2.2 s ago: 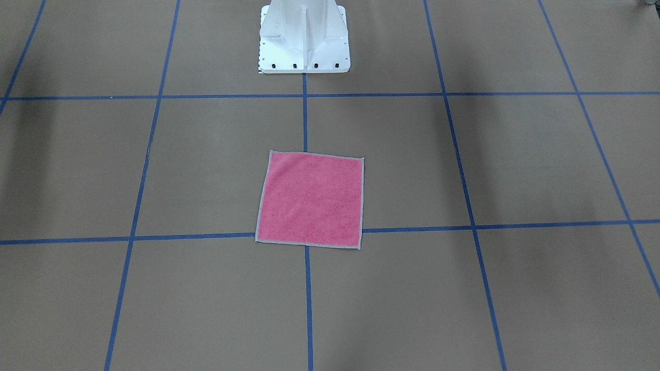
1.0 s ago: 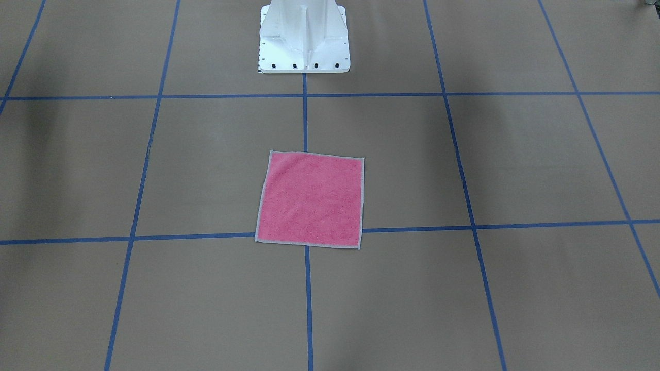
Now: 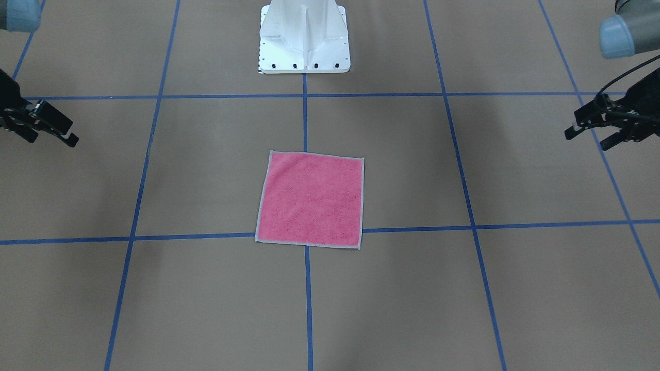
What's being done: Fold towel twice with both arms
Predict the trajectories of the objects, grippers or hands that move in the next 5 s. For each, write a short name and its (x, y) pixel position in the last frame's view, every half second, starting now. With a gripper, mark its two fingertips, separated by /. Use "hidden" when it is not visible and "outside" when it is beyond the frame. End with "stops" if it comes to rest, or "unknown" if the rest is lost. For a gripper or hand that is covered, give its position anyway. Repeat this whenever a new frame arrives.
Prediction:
robot's left gripper: (600, 148)/(567, 138) (521, 152)/(491, 150) (438, 157)/(410, 160) (380, 162)/(351, 168) (370, 164)/(349, 169) (366, 166)/(352, 169) (367, 164)/(352, 167) (363, 161)/(351, 164) (357, 162)/(357, 162) stops
robot's right gripper: (75, 144)/(37, 139) (155, 145)/(122, 136) (211, 140)/(182, 128) (230, 135)/(200, 125) (231, 135)/(201, 125) (232, 135)/(202, 125) (233, 134)/(202, 125) (233, 135)/(202, 125) (233, 135)/(202, 125) (237, 134)/(206, 124) (256, 132)/(225, 124)

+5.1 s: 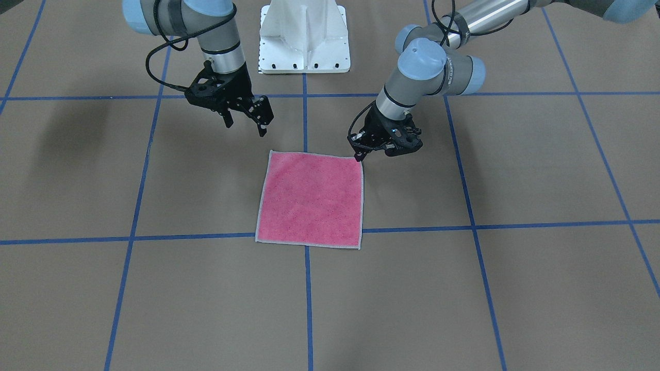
robot's left gripper: (356, 161)/(356, 161) (356, 161)/(356, 161) (356, 161)/(356, 161) (356, 161)/(355, 161) (356, 161)/(356, 161) (356, 161)/(356, 161) (356, 161)/(356, 161) (356, 161)/(356, 161) (356, 161)/(356, 161) (355, 160)/(355, 160) (349, 149)/(349, 150)
robot's right gripper: (263, 136)/(232, 127) (275, 147)/(249, 140) (278, 150)/(261, 145) (276, 152)/(264, 148) (281, 156)/(268, 151) (281, 156)/(269, 151) (280, 155)/(266, 150) (279, 155)/(269, 151) (277, 153)/(272, 151) (274, 153)/(273, 153) (264, 141)/(264, 141)

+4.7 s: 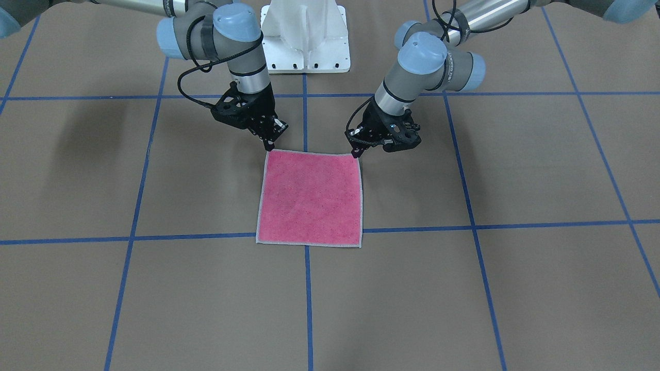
pink and grey towel: (310, 198) (308, 183) (306, 168) (305, 168) (304, 173) (304, 180) (304, 185) stops
robot's left gripper: (353, 157)/(353, 158) (347, 140)/(347, 140) (344, 123)/(344, 123) (347, 132)/(346, 132) (346, 146)/(345, 146) (344, 162)/(344, 162) (346, 171)/(346, 171) (345, 176)/(344, 176) (346, 185)/(346, 185) (348, 191)/(347, 191) (348, 195)/(347, 195)
robot's right gripper: (271, 150)/(270, 150) (262, 134)/(262, 134) (261, 118)/(261, 118) (257, 131)/(257, 131) (256, 148)/(256, 148) (253, 158)/(253, 158) (250, 168)/(249, 168) (253, 176)/(253, 176) (257, 183)/(257, 183) (255, 186)/(255, 186) (253, 188)/(253, 188)

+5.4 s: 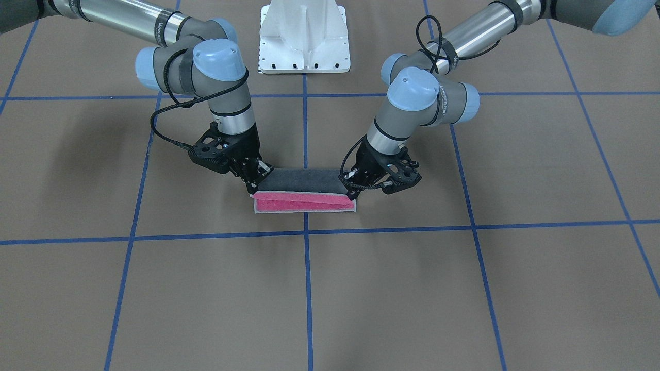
robot's left gripper: (350, 200)/(349, 200) (357, 200)/(341, 204) (366, 188)/(336, 194) (372, 178)/(343, 181) (362, 171)/(338, 173) (353, 170)/(339, 171) (353, 171)/(340, 172) (353, 172)/(341, 173) (355, 174)/(344, 176) stops
robot's right gripper: (254, 193)/(253, 193) (259, 199)/(239, 192) (246, 203)/(211, 193) (192, 206)/(154, 202) (135, 204)/(92, 208) (114, 203)/(69, 209) stops

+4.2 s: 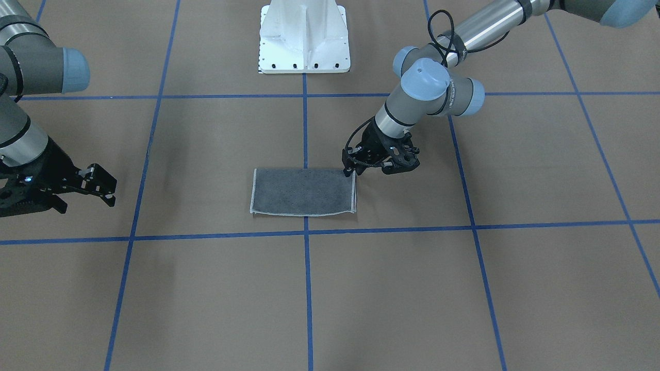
pink and grey towel: (303, 192) (303, 192) (305, 192) (309, 192) (317, 190) (328, 187) (338, 184) (339, 183) (332, 182) (326, 182) (324, 181)
robot's left gripper: (355, 175)/(344, 176) (355, 176)/(346, 177) (350, 176)/(350, 176) (353, 177)/(353, 177) (376, 173)/(376, 173) (396, 167)/(396, 167) (375, 169)/(375, 169) (334, 167)/(334, 167) (310, 170)/(310, 170) (303, 167)/(303, 167) (299, 161)/(299, 161)
robot's right gripper: (112, 203)/(67, 210) (112, 204)/(67, 210) (112, 204)/(67, 210) (110, 203)/(65, 209) (106, 202)/(62, 208) (101, 200)/(56, 205) (90, 198)/(45, 205) stops

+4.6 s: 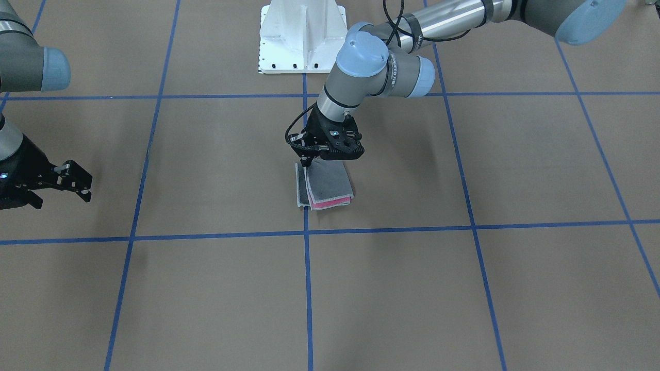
robot's left gripper: (302, 166)/(302, 166) (298, 160)/(298, 160) (301, 159)/(292, 159) (320, 159)/(287, 159) (386, 148)/(349, 146) (499, 146)/(458, 140) (629, 139)/(584, 129) outside/(657, 109) outside stops
robot's right gripper: (88, 199)/(43, 205) (88, 199)/(43, 205) (88, 199)/(43, 206) (85, 200)/(39, 206) (14, 197)/outside outside outside outside stops

